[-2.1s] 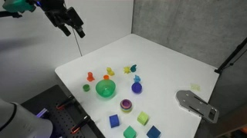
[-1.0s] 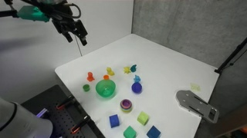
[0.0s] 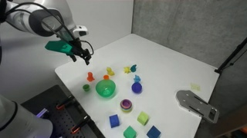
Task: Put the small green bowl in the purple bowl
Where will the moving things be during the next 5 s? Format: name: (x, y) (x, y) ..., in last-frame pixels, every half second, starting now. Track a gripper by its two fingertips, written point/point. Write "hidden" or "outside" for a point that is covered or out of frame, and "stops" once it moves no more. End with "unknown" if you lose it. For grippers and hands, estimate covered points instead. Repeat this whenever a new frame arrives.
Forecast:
gripper: (88, 65)/(76, 62) (88, 78)/(78, 74) (88, 80)/(78, 76) (89, 82)/(80, 78) (90, 88)/(82, 83) (94, 92)/(85, 88) (95, 92)/(86, 88) (94, 91)/(86, 86) (92, 90)/(87, 88) (90, 88)/(89, 88) (97, 83)/(96, 83)

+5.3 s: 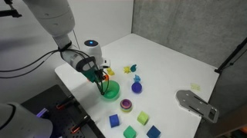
small green bowl: hidden (107, 81) (117, 88) (124, 97) hidden hidden hidden hidden (127, 103) stops
gripper: (101, 81)/(100, 80) (110, 81)/(109, 80) (119, 90)/(119, 89) (126, 101)/(126, 100) (129, 106)/(128, 105) (128, 105)/(128, 104) (128, 104)/(127, 102) (129, 105)/(126, 99) (129, 102)/(123, 91) (125, 98)/(119, 87) (123, 101)/(117, 90)

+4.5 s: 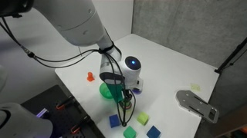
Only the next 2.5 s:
gripper: (125, 98)/(119, 88) (123, 101)/(117, 90) (124, 103)/(119, 92) (126, 103)/(120, 92) (123, 94)/(115, 84) (115, 80)/(106, 73)

